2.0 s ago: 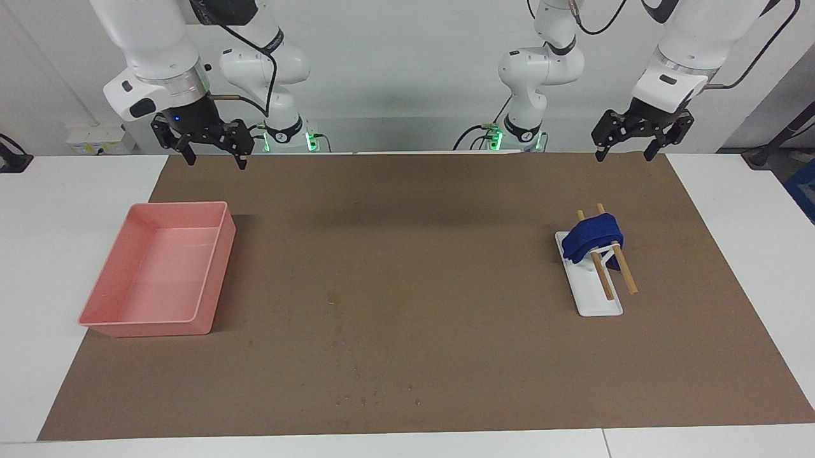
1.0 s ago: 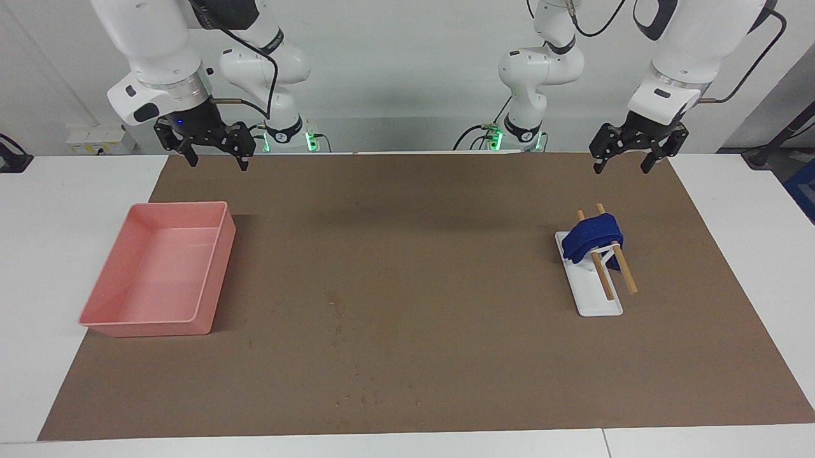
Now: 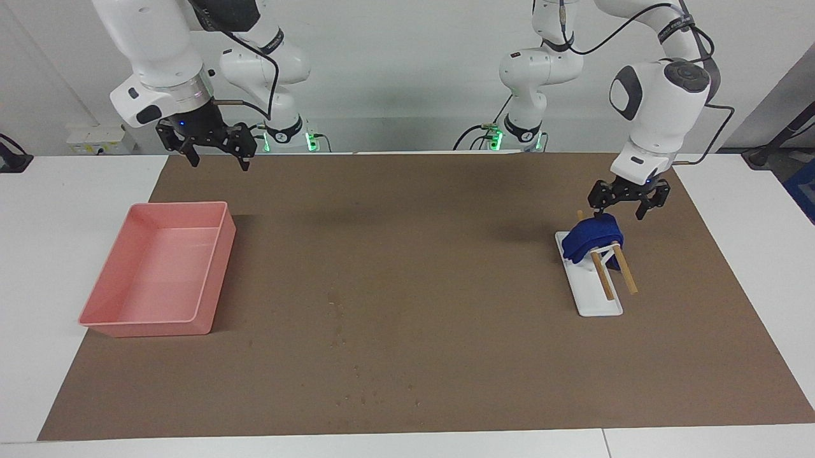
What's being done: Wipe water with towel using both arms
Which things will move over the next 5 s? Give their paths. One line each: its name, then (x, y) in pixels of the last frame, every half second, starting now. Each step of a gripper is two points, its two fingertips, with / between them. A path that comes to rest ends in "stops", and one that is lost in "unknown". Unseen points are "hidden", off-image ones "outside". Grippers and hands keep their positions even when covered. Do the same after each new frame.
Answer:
blue towel: (593, 239) (593, 239) (593, 241) (593, 242) (594, 238) (601, 224) (560, 211) (508, 198) (448, 186) (402, 179) (383, 176)
robot's left gripper: (600, 219)/(639, 217) (602, 230)/(635, 229) (603, 234)/(623, 233) (608, 234)/(618, 233) (612, 230)/(618, 229) (616, 214)/(622, 214) (576, 194)/(580, 191) (525, 180)/(527, 176) (461, 168)/(459, 164) (418, 155)/(415, 152) (395, 150)/(392, 147)
robot's right gripper: (198, 163)/(244, 167) (199, 163)/(245, 168) (199, 164)/(245, 168) (198, 164)/(245, 168) (198, 164)/(244, 168) (197, 164)/(243, 168) (222, 165)/(258, 177) (292, 165)/(304, 189) (348, 163)/(349, 194) (376, 153)/(376, 185) (386, 157)/(386, 188)

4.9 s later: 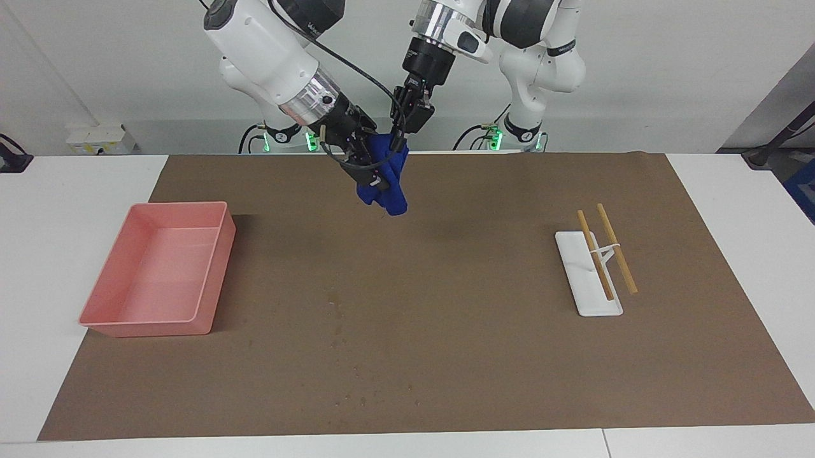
blue towel: (383, 176) (382, 176) (376, 181) (356, 207) (327, 256) (336, 317) (345, 367) (351, 364) (344, 351) (336, 318) (333, 280)
robot's left gripper: (396, 150)/(393, 147) (395, 151)/(393, 148) (395, 151)/(393, 149) (402, 155)/(393, 143) (461, 175)/(459, 154) (512, 177)/(529, 154) (553, 169)/(586, 155) (586, 160)/(631, 160) (601, 163)/(645, 162) (611, 175)/(655, 174) (606, 183)/(651, 183)
robot's right gripper: (385, 156)/(386, 187) (389, 171)/(389, 182) (388, 173)/(388, 181) (364, 196)/(363, 204) (332, 253)/(333, 260) (334, 329)/(337, 335) (352, 363)/(356, 369) (358, 353)/(363, 358) (348, 337)/(353, 342) (340, 306)/(345, 311) (335, 267)/(340, 272)

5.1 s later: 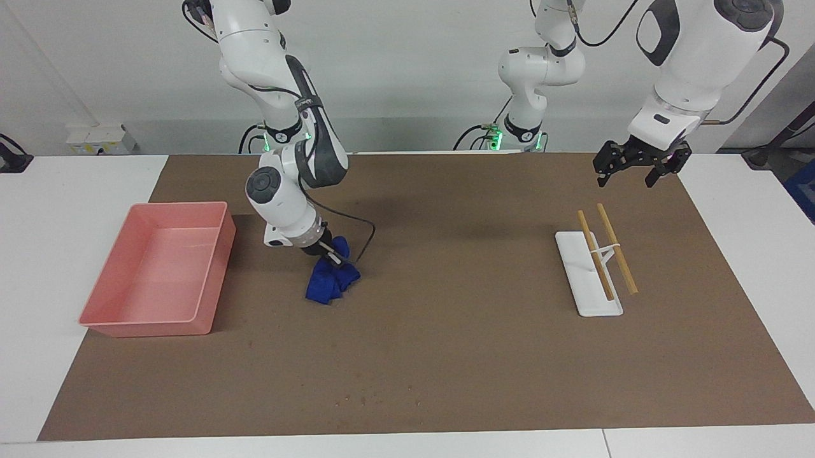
blue towel: (332, 275) (331, 241) (273, 216) (199, 220) (178, 231) (193, 233) (196, 237) stops
robot's left gripper: (605, 183)/(649, 183) (603, 183)/(648, 183) (619, 183)/(662, 182) (624, 184)/(668, 182) stops
robot's right gripper: (335, 262)/(340, 267) (334, 227)/(339, 232) (285, 203)/(291, 208) (191, 206)/(200, 209) (177, 222)/(185, 225) (190, 218)/(202, 221) (166, 212)/(199, 219) (159, 198)/(198, 204) (192, 180)/(234, 187) (191, 162)/(235, 170) (193, 162)/(237, 170)

